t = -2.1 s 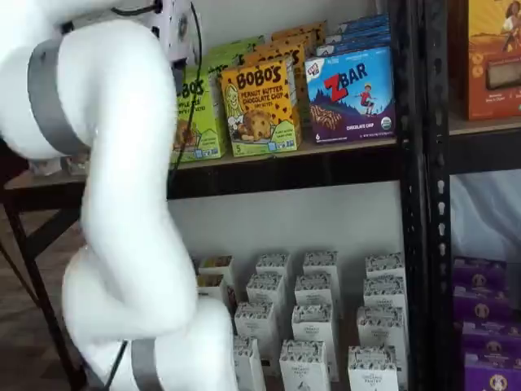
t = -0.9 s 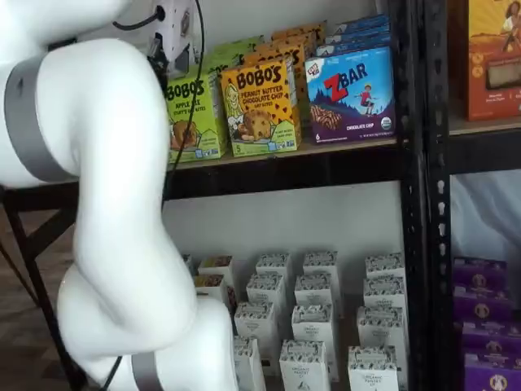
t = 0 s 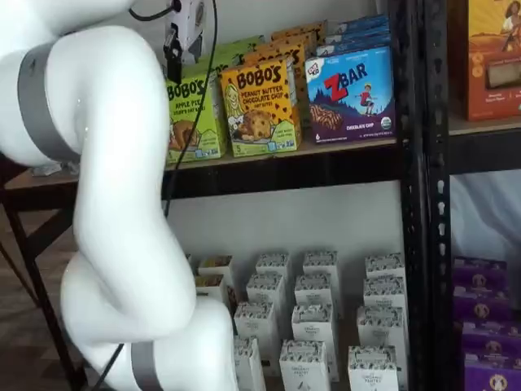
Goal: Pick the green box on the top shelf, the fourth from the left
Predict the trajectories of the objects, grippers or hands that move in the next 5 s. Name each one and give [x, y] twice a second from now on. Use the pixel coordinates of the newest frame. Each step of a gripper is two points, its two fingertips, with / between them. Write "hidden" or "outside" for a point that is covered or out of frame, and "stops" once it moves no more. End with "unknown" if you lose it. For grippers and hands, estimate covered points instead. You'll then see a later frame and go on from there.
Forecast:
robot gripper: [177, 84]/[168, 80] [182, 82]/[174, 77] [186, 86]/[176, 80] [187, 90]/[174, 82] [189, 94]/[173, 85] [190, 97]/[173, 87] [192, 100]/[173, 90] [195, 103]/[173, 92] stops

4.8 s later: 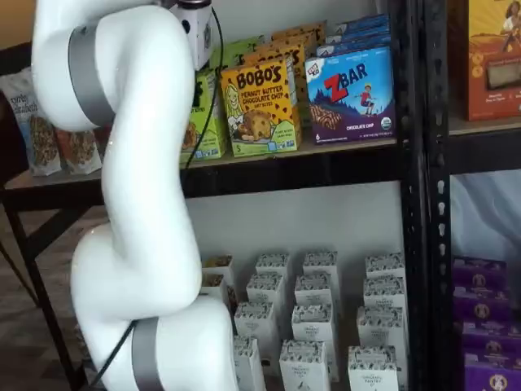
green Bobo's apple pie box: [194, 116] [194, 116] [194, 116] [194, 115] [194, 114] [193, 114] [191, 112] [187, 111] [183, 108] [177, 105] [174, 102]
robot gripper: [198, 106]/[175, 95] [198, 106]/[175, 95] [198, 105]/[175, 95] [198, 105]/[175, 95] [197, 105]/[175, 95] [196, 104]/[173, 94] [194, 102]/[171, 92] [190, 100]/[167, 90] [185, 96]/[162, 86] [179, 92]/[156, 82] [176, 89]/[153, 79]

